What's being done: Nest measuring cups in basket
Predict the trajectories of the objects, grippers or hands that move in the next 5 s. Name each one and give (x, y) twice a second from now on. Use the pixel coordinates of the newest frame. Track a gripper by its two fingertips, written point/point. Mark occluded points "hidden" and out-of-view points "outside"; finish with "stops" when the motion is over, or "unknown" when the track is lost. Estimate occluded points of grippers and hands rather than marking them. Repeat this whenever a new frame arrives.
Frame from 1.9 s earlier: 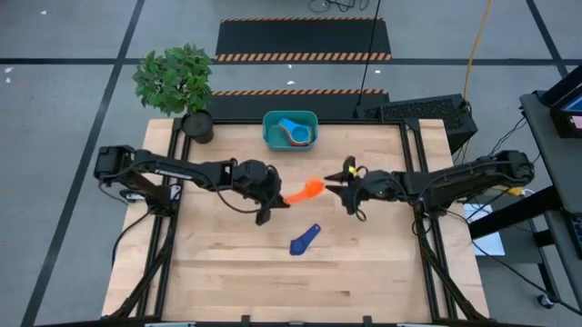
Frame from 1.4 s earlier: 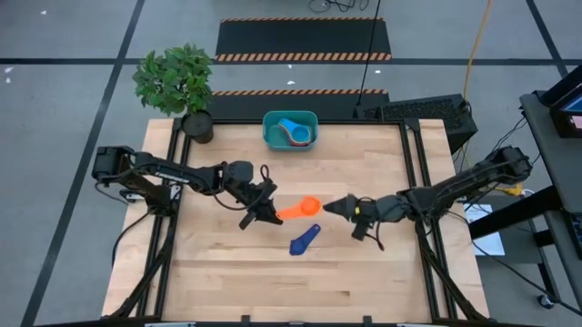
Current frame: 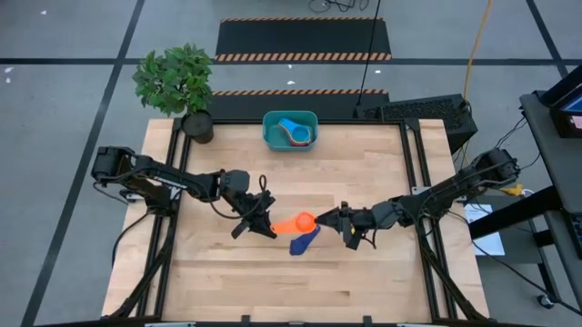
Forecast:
orange measuring cup: (296, 223) (297, 211) (299, 182) (305, 137) (301, 124) (296, 126) stops
robot's left gripper: (276, 237)/(276, 237) (287, 212)/(283, 221) (263, 178)/(266, 193) (258, 180)/(262, 190) (261, 189)/(265, 199) (262, 192)/(265, 202) (262, 193)/(265, 203) (262, 195)/(265, 205) (263, 201)/(265, 212) (264, 209)/(265, 220) (283, 227)/(283, 240)
robot's right gripper: (315, 219)/(315, 220) (316, 212)/(316, 212) (316, 186)/(316, 186) (321, 141)/(321, 141) (310, 130)/(310, 130) (305, 131)/(305, 131) (306, 134)/(306, 133) (306, 135)/(306, 131) (307, 136)/(307, 131) (306, 142)/(307, 135) (325, 173)/(326, 165)

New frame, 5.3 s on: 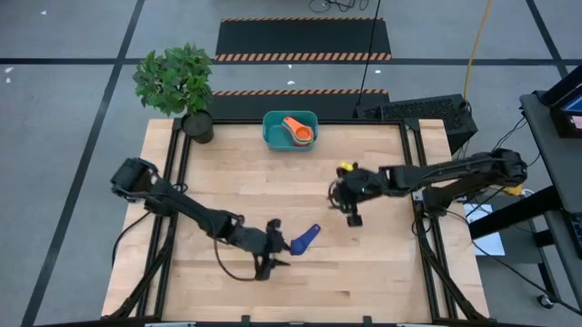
dark blue measuring cup: (304, 241) (304, 241) (304, 239) (303, 233) (303, 231) (302, 225) (302, 219) (301, 179) (315, 157) (312, 162) (292, 170)
robot's left gripper: (292, 251)/(290, 264) (298, 251)/(297, 258) (295, 241)/(295, 246) (294, 237)/(293, 242) (293, 235)/(291, 240) (293, 230)/(292, 235) (282, 209)/(281, 214) (265, 184)/(266, 189) (297, 184)/(298, 189) (300, 163)/(302, 177) (302, 175)/(302, 185)
robot's right gripper: (328, 208)/(326, 200) (330, 228)/(327, 221) (326, 228)/(322, 222) (323, 221)/(318, 216) (317, 221)/(313, 218) (316, 223)/(316, 222) (314, 216)/(314, 216) (317, 185)/(317, 185) (331, 171)/(331, 171) (322, 172)/(322, 172) (306, 178)/(306, 178)

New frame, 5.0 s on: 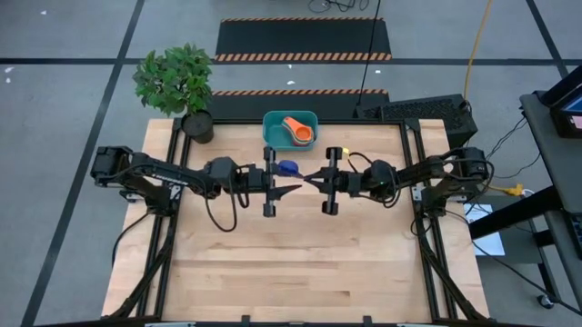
dark blue measuring cup: (292, 170) (292, 170) (286, 174) (280, 179) (277, 181) (276, 181) (279, 177) (282, 174) (285, 171) (290, 145) (294, 141)
robot's left gripper: (302, 175)/(302, 185) (300, 175)/(300, 175) (276, 167)/(277, 167) (279, 186)/(279, 186) (276, 187)/(276, 188) (276, 188)/(276, 188) (273, 189)/(273, 189) (275, 183)/(275, 185) (260, 169)/(264, 179) (257, 159)/(261, 170) (267, 155)/(271, 165)
robot's right gripper: (306, 178)/(306, 178) (303, 177)/(303, 174) (309, 159)/(310, 152) (293, 172)/(294, 162) (289, 176)/(289, 168) (285, 178)/(285, 171) (284, 178)/(284, 175) (284, 176)/(284, 176) (289, 168)/(289, 168) (300, 142)/(300, 142) (314, 138)/(314, 138)

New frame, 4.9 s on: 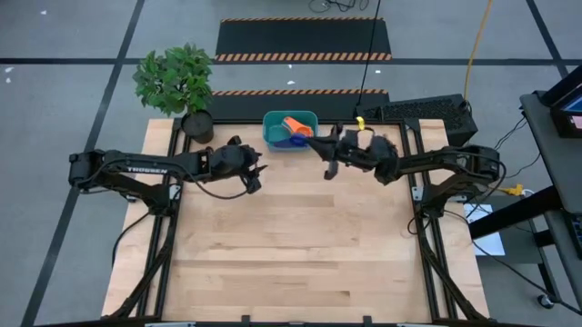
dark blue measuring cup: (292, 141) (301, 141) (298, 145) (296, 150) (294, 154) (294, 155) (286, 151) (280, 158) (280, 173) stops
robot's left gripper: (262, 155)/(267, 165) (271, 150)/(272, 161) (270, 152)/(270, 165) (269, 153)/(269, 166) (275, 155)/(274, 168) (274, 159)/(274, 163) (268, 158)/(268, 158) (261, 159)/(261, 160) (259, 175)/(259, 176) (258, 181)/(258, 181) (259, 180)/(259, 181)
robot's right gripper: (306, 139)/(306, 139) (321, 139)/(321, 139) (317, 148)/(317, 148) (314, 149)/(314, 149) (314, 149)/(314, 149) (314, 151)/(314, 151) (311, 157)/(310, 154) (301, 165)/(300, 158) (301, 170)/(300, 162) (300, 179)/(298, 170) (299, 179)/(297, 174)

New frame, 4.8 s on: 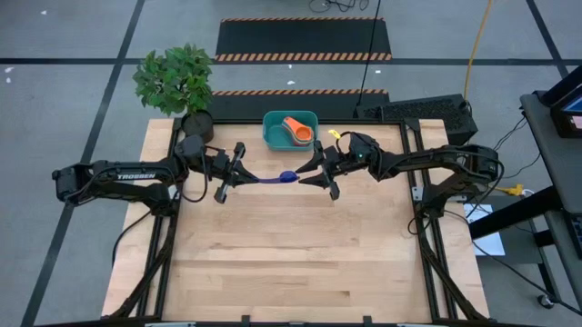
dark blue measuring cup: (280, 178) (279, 172) (280, 162) (285, 146) (290, 130) (294, 121) (297, 124) stops
robot's left gripper: (258, 181)/(258, 181) (259, 180)/(259, 180) (261, 155)/(261, 169) (244, 142)/(249, 158) (244, 140)/(249, 156) (245, 143)/(249, 160) stops
robot's right gripper: (299, 181)/(296, 173) (298, 175)/(298, 175) (299, 165)/(299, 165) (303, 147)/(303, 147) (306, 129)/(306, 129) (305, 132)/(305, 132) stops

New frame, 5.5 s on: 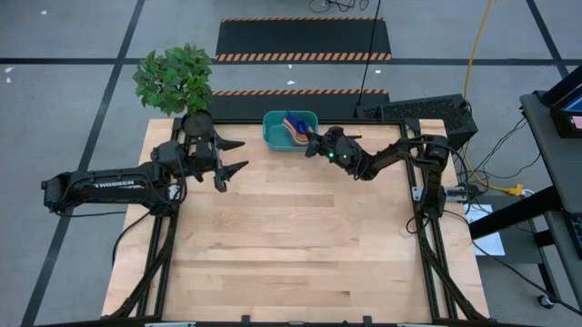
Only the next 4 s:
robot's left gripper: (245, 143)/(248, 161) (245, 143)/(248, 161) (245, 143)/(248, 161) (248, 155)/(249, 170) (250, 171)/(250, 171) (250, 179)/(250, 180) stops
robot's right gripper: (306, 132)/(306, 132) (306, 135)/(306, 135) (306, 135)/(310, 135) (300, 149)/(302, 144) (323, 171)/(323, 171) (342, 190)/(342, 190) (352, 194)/(352, 194) (363, 198)/(363, 198) (368, 207)/(368, 207)

